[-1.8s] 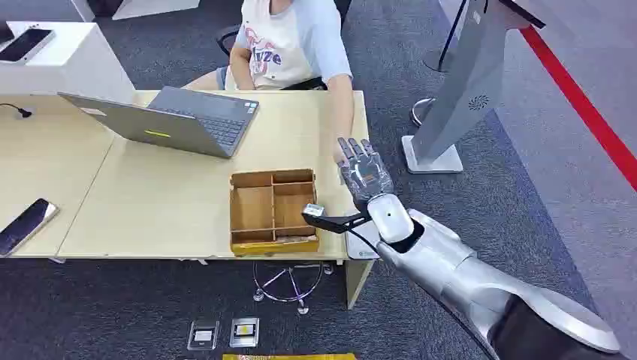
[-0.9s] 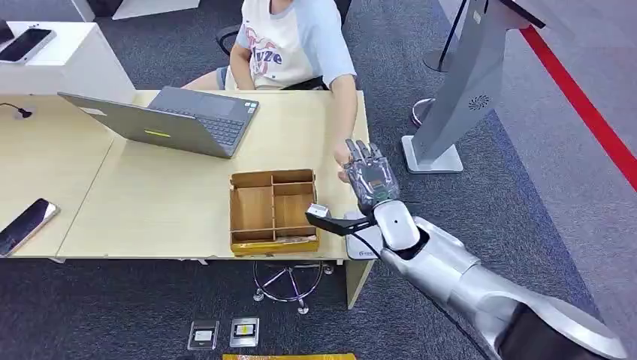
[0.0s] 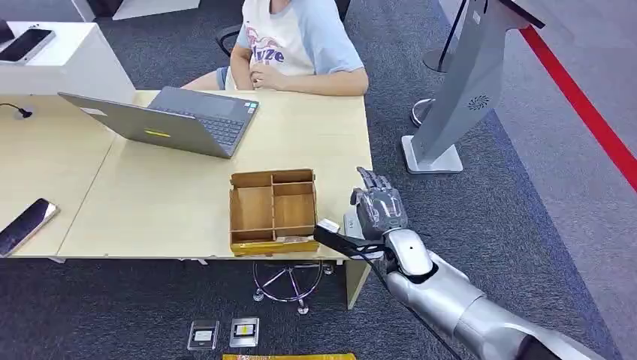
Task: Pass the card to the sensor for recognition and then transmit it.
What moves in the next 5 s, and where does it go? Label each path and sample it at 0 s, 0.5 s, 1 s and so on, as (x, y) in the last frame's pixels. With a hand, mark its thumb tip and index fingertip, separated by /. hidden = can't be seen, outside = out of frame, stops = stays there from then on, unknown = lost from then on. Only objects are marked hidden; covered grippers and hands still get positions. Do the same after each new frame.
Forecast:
white card: (358, 212) (365, 218) (371, 224) (376, 229) (376, 229) (371, 217) (321, 186) hidden hidden hidden (250, 63)
robot hand: (358, 207)/(353, 201) (366, 215)/(361, 209) (373, 223)/(368, 218) (379, 230)/(374, 225) (380, 230)/(375, 225) (374, 216)/(369, 209) (322, 187)/(315, 179) (299, 170)/(293, 163) (300, 166)/(295, 158) (292, 181)/(289, 129) (294, 189)/(292, 132)
human hand on the left: (251, 93)/(246, 97) (251, 93)/(246, 97) (251, 93)/(246, 97) (251, 93)/(246, 97) (251, 93)/(246, 97) (251, 93)/(246, 97) (251, 93)/(246, 97) (251, 93)/(246, 97) (251, 93)/(246, 97) (251, 93)/(246, 97) (254, 27)/(261, 28)
human hand on the right: (255, 67)/(250, 72) (255, 67)/(249, 72) (255, 68)/(249, 73) (255, 69)/(249, 74) (255, 69)/(249, 74) (255, 69)/(249, 74) (274, 80)/(269, 86) (286, 119)/(288, 130) (293, 143)/(299, 156) (290, 133)/(290, 145) (265, 84)/(263, 91)

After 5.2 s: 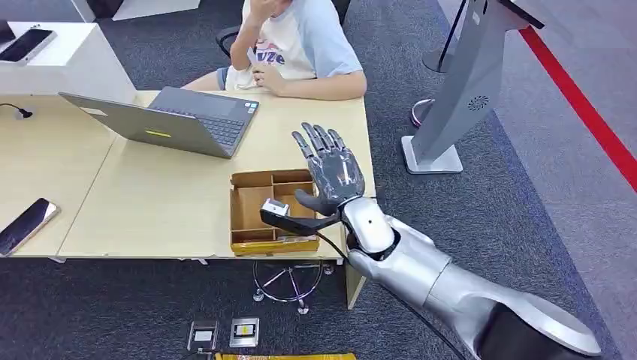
brown card: (294, 239) (294, 239) (294, 239) (294, 239) hidden hidden (294, 239) (297, 237) (307, 232) stops
cardboard box with compartments: (274, 212) (274, 212) (274, 212) (274, 212) (274, 212) (274, 212) (274, 212) (277, 212) (285, 213) stops
robot hand: (296, 192)/(294, 133) (316, 231)/(314, 169) (310, 261)/(311, 194) (280, 270)/(278, 205) (253, 270)/(247, 209) (267, 256)/(255, 200) (292, 248)/(276, 195) (306, 242)/(293, 204) (316, 230)/(311, 221) (317, 230)/(313, 221) (315, 223)/(310, 214)

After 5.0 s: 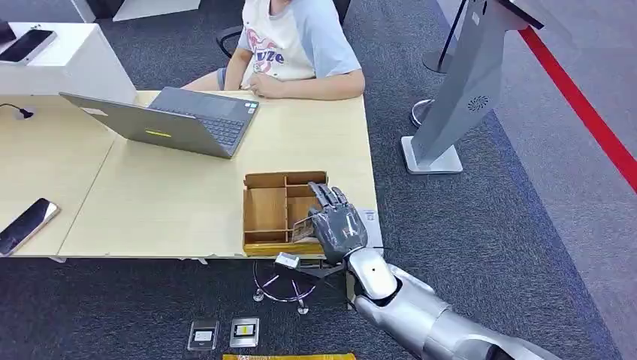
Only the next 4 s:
brown card: (306, 229) (301, 227) (294, 217) (283, 183) (276, 156) (281, 139) (277, 117) (260, 83) (253, 77)
robot hand: (315, 223)/(310, 214) (309, 218)/(304, 209) (303, 206)/(298, 198) (291, 172)/(285, 163) (282, 147)/(275, 137) (288, 132)/(283, 122) (282, 140)/(284, 108) (274, 182)/(290, 117) (287, 221)/(310, 157)
human hand on the left: outside outside outside outside outside outside outside (244, 80)/(244, 86) (252, 73)/(255, 79)
human hand on the right: (256, 75)/(248, 82) (256, 75)/(249, 82) (255, 75)/(249, 82) (255, 85)/(250, 92) (272, 129)/(268, 141) (276, 142)/(269, 157) (274, 119)/(266, 131) (261, 83)/(253, 90) (259, 74)/(251, 81)

